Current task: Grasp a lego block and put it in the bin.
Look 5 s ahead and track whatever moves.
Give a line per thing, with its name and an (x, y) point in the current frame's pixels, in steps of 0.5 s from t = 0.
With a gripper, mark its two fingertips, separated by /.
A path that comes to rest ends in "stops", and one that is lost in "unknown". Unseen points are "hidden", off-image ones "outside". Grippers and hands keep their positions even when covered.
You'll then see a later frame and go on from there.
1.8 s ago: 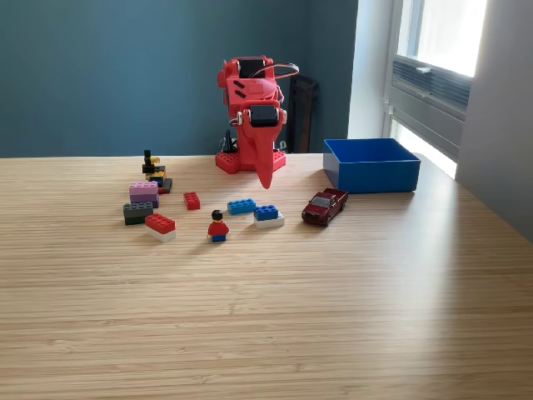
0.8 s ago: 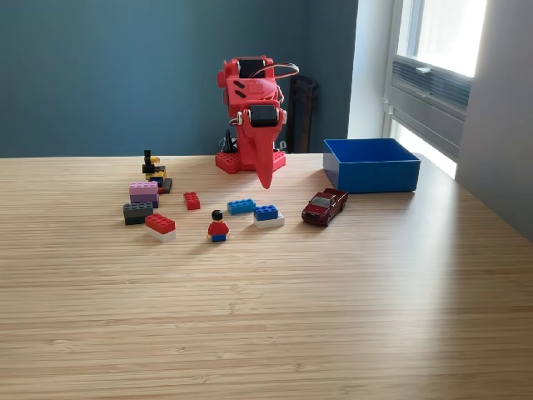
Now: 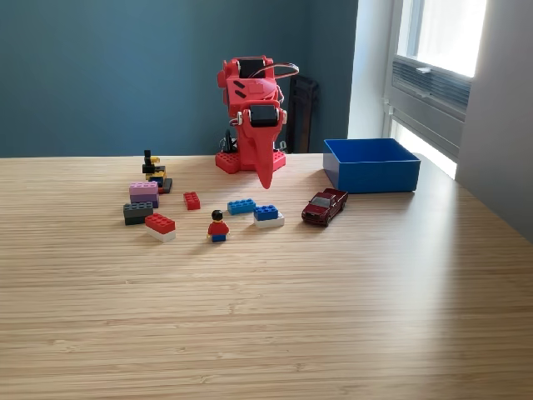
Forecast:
light blue lego brick: (242, 207) (242, 207) (242, 207) (242, 207) (242, 207) (242, 207) (242, 207) (243, 209) (255, 192) (281, 169) (331, 147)
gripper: (266, 190)/(266, 190) (266, 190)/(266, 190) (273, 190)/(273, 190) (271, 176)/(272, 174) (255, 182)/(255, 188) (250, 194)/(253, 204) (241, 205)/(244, 215) (239, 214)/(240, 217) (243, 204)/(244, 208) (275, 172)/(277, 175) (332, 153)/(337, 154)

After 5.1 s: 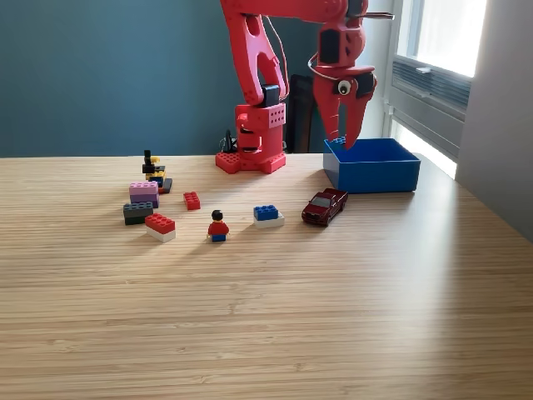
light blue lego brick: (340, 143) (350, 136) hidden hidden hidden hidden hidden hidden hidden hidden hidden
gripper: (337, 148)/(343, 150) (347, 141)/(353, 142) (345, 145)/(368, 149) (343, 159)/(350, 160) (315, 178)/(320, 180) (290, 188)/(295, 190) (252, 190)/(259, 194) (209, 188)/(211, 191) (213, 207)/(214, 216) (213, 223)/(213, 238) (213, 235)/(212, 249)

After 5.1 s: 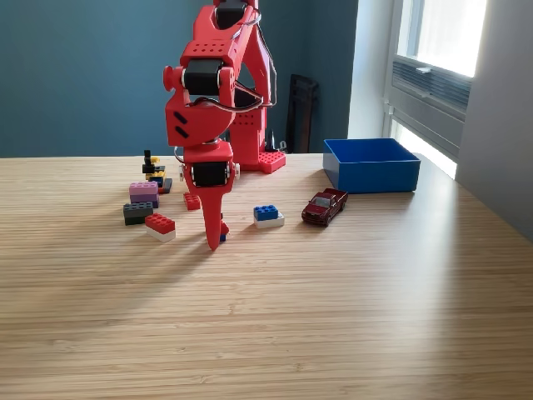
lego minifigure with red shirt: (218, 227) (222, 223) (224, 215) (233, 197) (284, 157) (343, 138) (367, 127) hidden hidden hidden hidden
gripper: (213, 235)/(212, 248) (217, 235)/(217, 239) (220, 232)/(219, 236) (223, 211)/(221, 215) (277, 169)/(278, 172) (340, 154)/(345, 156) (369, 138)/(375, 138) (365, 145)/(391, 147) (332, 161)/(333, 161) (278, 170)/(278, 170) (247, 174)/(248, 178)

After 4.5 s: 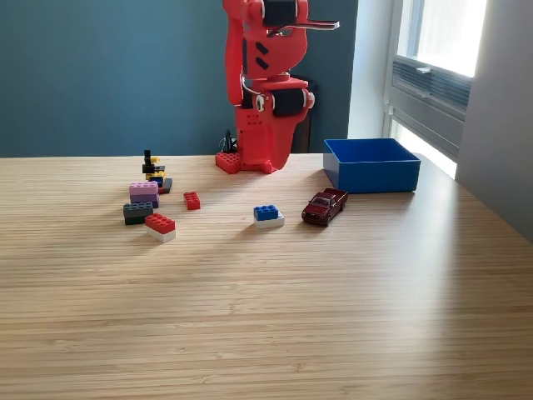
blue and white lego stack: (268, 217) (268, 217) (268, 217) (268, 217) (268, 217) (268, 216) (273, 207) (302, 174) (337, 147) (376, 125) (374, 166)
gripper: (278, 170)/(278, 170) (247, 174)/(248, 178) (248, 181)/(252, 194) (261, 187)/(274, 195) (263, 208)/(276, 222) (264, 221)/(272, 232) (267, 216)/(269, 220) (282, 190)/(284, 194) (347, 151)/(352, 153) (374, 133)/(380, 133) (366, 138)/(389, 143)

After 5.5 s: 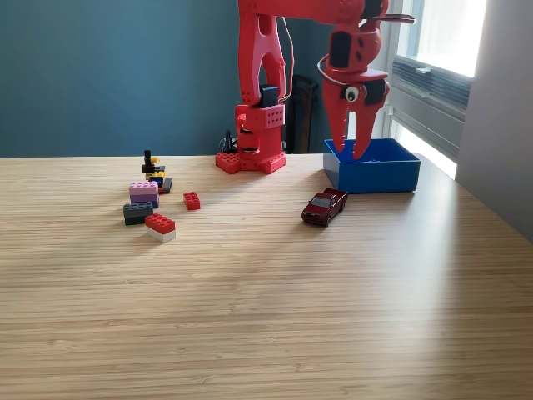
red lego brick: (192, 201) (192, 201) (192, 201) (192, 201) (192, 201) (192, 201) (192, 201) (192, 201) (195, 200) (202, 198) (207, 194)
gripper: (343, 154)/(353, 158) (300, 165)/(306, 170) (291, 168)/(297, 172) (276, 171)/(282, 178) (223, 174)/(215, 181) (214, 179)/(200, 188) (193, 181)/(175, 189) (189, 189)/(171, 196) (198, 196)/(180, 204) (208, 201)/(196, 206) (209, 199)/(203, 202)

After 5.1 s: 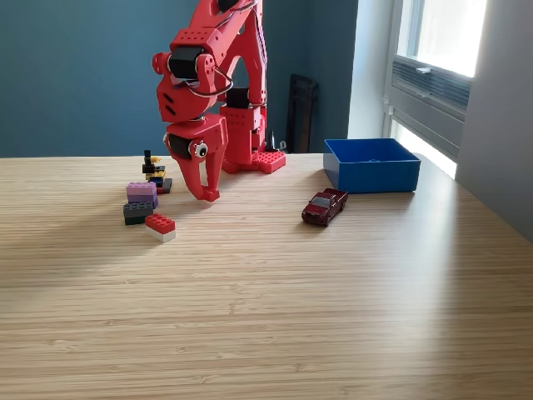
red lego brick: (208, 193) (248, 155) (364, 137) (386, 125) hidden hidden hidden hidden hidden hidden hidden
gripper: (211, 196)/(205, 199) (248, 159)/(246, 161) (359, 142)/(363, 143) (386, 130)/(393, 130) (381, 136)/(402, 137) (365, 150)/(382, 153) (334, 163)/(347, 167) (317, 168)/(328, 173) (255, 173)/(251, 179) (214, 171)/(203, 176) (188, 175)/(171, 180)

